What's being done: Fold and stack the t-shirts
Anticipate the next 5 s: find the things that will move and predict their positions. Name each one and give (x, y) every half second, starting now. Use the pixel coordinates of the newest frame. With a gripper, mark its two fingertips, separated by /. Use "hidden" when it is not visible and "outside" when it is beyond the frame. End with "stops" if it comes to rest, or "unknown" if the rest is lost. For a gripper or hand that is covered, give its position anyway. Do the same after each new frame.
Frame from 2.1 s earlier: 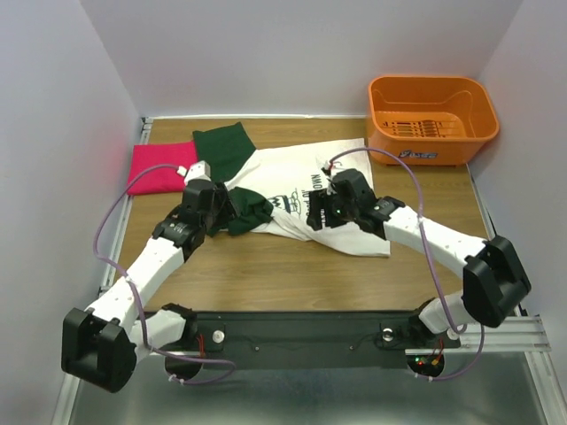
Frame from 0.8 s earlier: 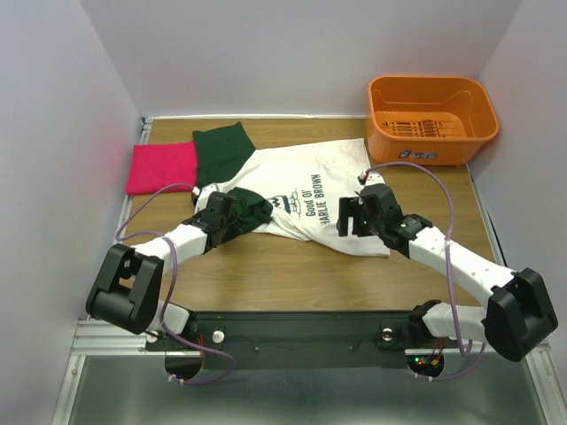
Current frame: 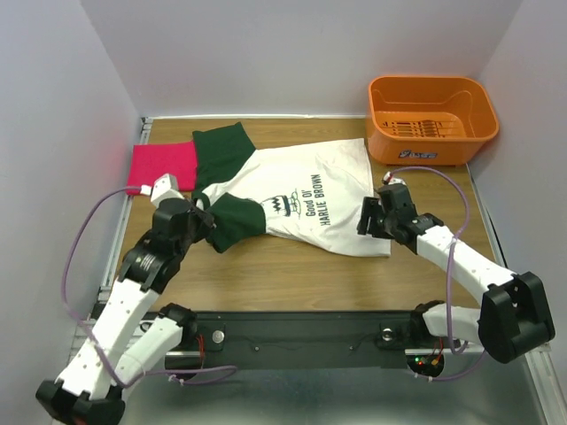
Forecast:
white t-shirt with green sleeves: (290, 190) (289, 195) (289, 197) (288, 193) (280, 168) (270, 149) (268, 178) (264, 152) (262, 169) (273, 198) (282, 208)
robot's left gripper: (211, 216)/(211, 216) (202, 234)/(202, 234) (207, 240)/(207, 240) (204, 239)/(204, 239) (162, 136)/(162, 136) (50, 95)/(50, 95) (95, 45)/(95, 45) (69, 51)/(69, 51) outside (61, 26)/(61, 26) (204, 87)/(204, 87)
robot's right gripper: (360, 226)/(380, 229) (380, 246)/(396, 255) (379, 250)/(390, 257) (389, 251)/(389, 251) (415, 136)/(415, 136) (462, 72)/(462, 72) (440, 57)/(440, 57) (467, 52)/(467, 52) (516, 69)/(516, 69) (468, 54)/(468, 54) (382, 107)/(382, 107)

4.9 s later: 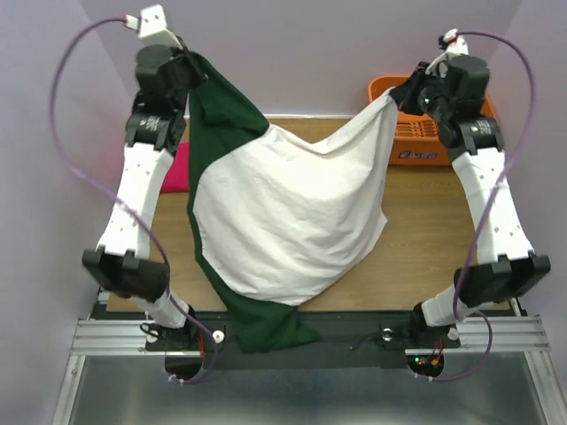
white t-shirt with green sleeves: (279, 208) (288, 207) (278, 185) (264, 149) (270, 96) (282, 130) (285, 182) (283, 194) (280, 202) (280, 204) (282, 208)
robot's left gripper: (192, 55)/(192, 55) (203, 111)/(203, 111) (180, 79)/(180, 79) outside outside (176, 124)/(176, 124) (198, 232)/(198, 232) (165, 249)/(172, 239) (176, 225)/(188, 212) (221, 211)/(235, 202) (220, 244)/(229, 234)
robot's right gripper: (394, 89)/(394, 89) (368, 129)/(368, 129) (384, 108)/(384, 108) (377, 29)/(377, 29) (400, 0)/(400, 0) (381, 128)/(381, 128) (371, 238)/(371, 238) (381, 252)/(393, 264) (358, 226)/(374, 231) (334, 237)/(350, 237) (340, 251)/(356, 253)

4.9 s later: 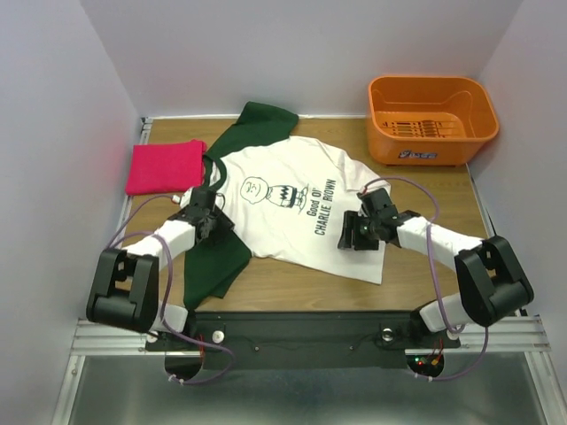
white t-shirt with green sleeves: (281, 205) (283, 212) (283, 212) (283, 212) (283, 212) (285, 212) (285, 212) (285, 212) (292, 211) (299, 210) (299, 210)
robot's left gripper: (221, 238)/(232, 228) (202, 255)/(214, 240) (238, 226)/(257, 218) (244, 233)/(262, 227) (244, 238)/(261, 232) (242, 241)/(259, 235) (238, 247)/(256, 241) (205, 227)/(222, 218) (209, 239)/(225, 230) (224, 240)/(239, 231) (220, 240)/(233, 233)
robot's right gripper: (339, 247)/(355, 249) (345, 256)/(362, 258) (353, 197)/(361, 196) (350, 192)/(358, 190) (366, 188)/(366, 188) (396, 159)/(396, 159) (395, 160)/(404, 158) (359, 216)/(378, 220) (364, 243)/(382, 251) (386, 215)/(403, 226) (302, 253)/(315, 247)

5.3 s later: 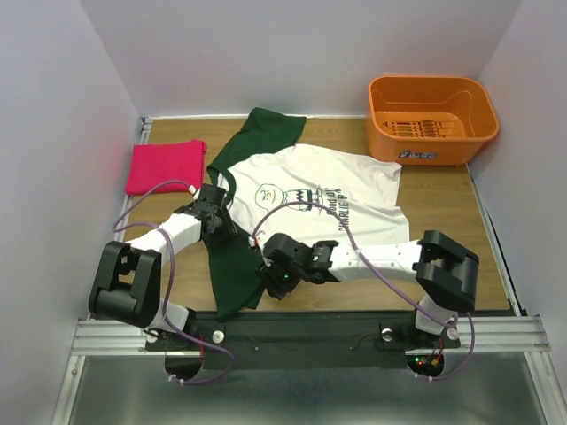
robot's left gripper: (219, 241)/(233, 236) (218, 239)/(232, 234) (218, 237)/(232, 233) (218, 228)/(232, 224) (219, 212)/(235, 208) (203, 210)/(222, 202) (209, 247)/(220, 243) (208, 251)/(221, 246) (219, 222)/(233, 218) (227, 186)/(243, 183) (220, 209)/(235, 205)
robot's right gripper: (270, 289)/(279, 279) (252, 294)/(258, 286) (251, 300)/(256, 292) (253, 297)/(256, 292) (266, 299)/(270, 294) (294, 253)/(308, 246) (367, 236)/(383, 238) (389, 234)/(410, 243) (389, 239)/(400, 244) (360, 201)/(376, 205) (352, 196)/(369, 199)

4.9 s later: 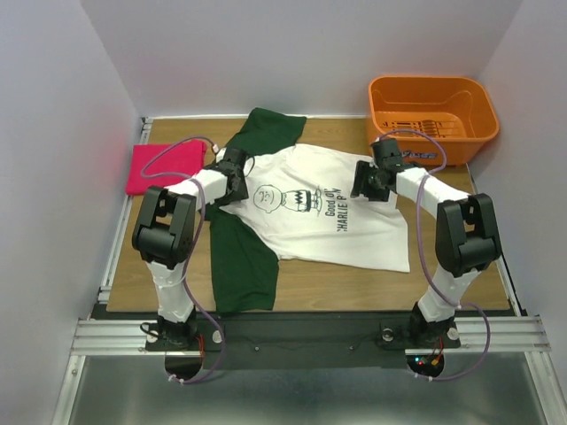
robot's left gripper: (224, 203)/(239, 200) (205, 227)/(220, 221) (204, 229)/(219, 223) (205, 230)/(219, 224) (206, 231)/(221, 224) (198, 204)/(221, 191) (222, 257)/(241, 248) (230, 259)/(245, 251) (225, 235)/(243, 227) (207, 246)/(227, 236) (205, 267)/(223, 257)
robot's right gripper: (353, 195)/(370, 199) (344, 193)/(361, 194) (342, 176)/(359, 177) (340, 169)/(356, 169) (345, 163)/(362, 163) (343, 157)/(366, 157) (362, 225)/(380, 228) (368, 242)/(381, 245) (368, 228)/(382, 231) (377, 230)/(397, 237) (388, 241)/(409, 252)

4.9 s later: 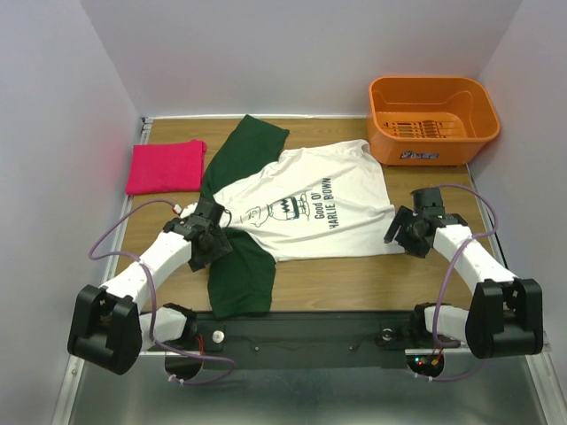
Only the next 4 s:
robot's left gripper: (204, 265)/(224, 255) (208, 266)/(224, 259) (214, 263)/(225, 258) (219, 257)/(219, 257) (219, 258)/(219, 258) (219, 258)/(219, 258) (217, 255)/(217, 255) (211, 261)/(211, 261) (205, 265)/(205, 265)
robot's right gripper: (388, 241)/(409, 251) (389, 243)/(408, 254) (389, 248)/(406, 260) (395, 252)/(402, 257) (395, 249)/(404, 256) (397, 246)/(405, 252) (403, 248)/(403, 248) (401, 250)/(401, 250) (403, 258)/(403, 258)

